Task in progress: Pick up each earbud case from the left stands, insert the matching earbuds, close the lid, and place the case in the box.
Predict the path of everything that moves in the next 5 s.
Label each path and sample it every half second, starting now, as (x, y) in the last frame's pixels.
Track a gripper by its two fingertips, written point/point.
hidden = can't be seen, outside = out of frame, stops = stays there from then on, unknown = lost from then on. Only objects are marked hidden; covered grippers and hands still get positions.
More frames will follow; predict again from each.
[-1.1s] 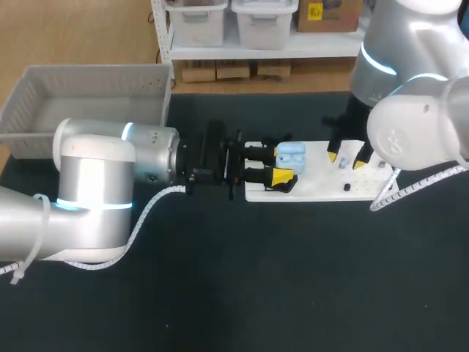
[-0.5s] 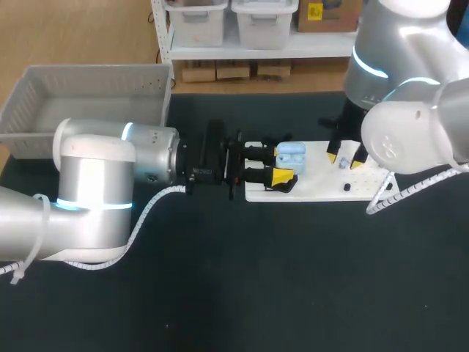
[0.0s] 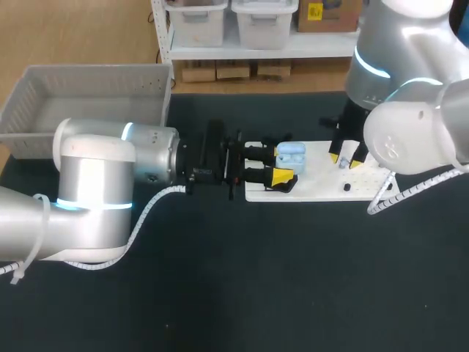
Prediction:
light blue earbud: (344, 163) (343, 163) (349, 149) (355, 135) (350, 127) (329, 127) (317, 128) (301, 127) (298, 132) (293, 149) (290, 154)
robot's right gripper: (338, 162)/(351, 166) (340, 163)/(348, 165) (340, 159)/(347, 162) (347, 142)/(355, 145) (349, 120)/(359, 122) (317, 129)/(327, 130) (312, 129)/(322, 129) (297, 129)/(306, 126) (294, 135)/(302, 132) (289, 151)/(297, 147) (286, 156)/(293, 152)

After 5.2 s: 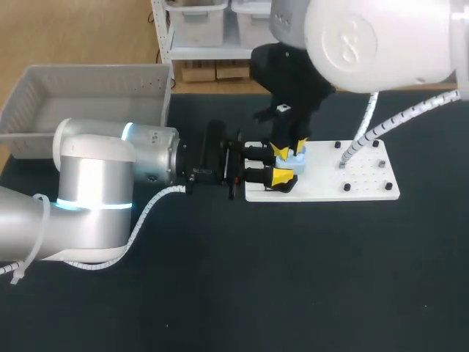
robot's right gripper: (284, 157)/(292, 153) (283, 156)/(290, 152) (282, 155)/(289, 152) (283, 155)/(290, 152) (282, 156)/(290, 152) (279, 159)/(292, 153) (279, 133)/(323, 125) (303, 117)/(349, 121) (303, 137)/(348, 140) (301, 145)/(347, 145) (301, 128)/(348, 129)

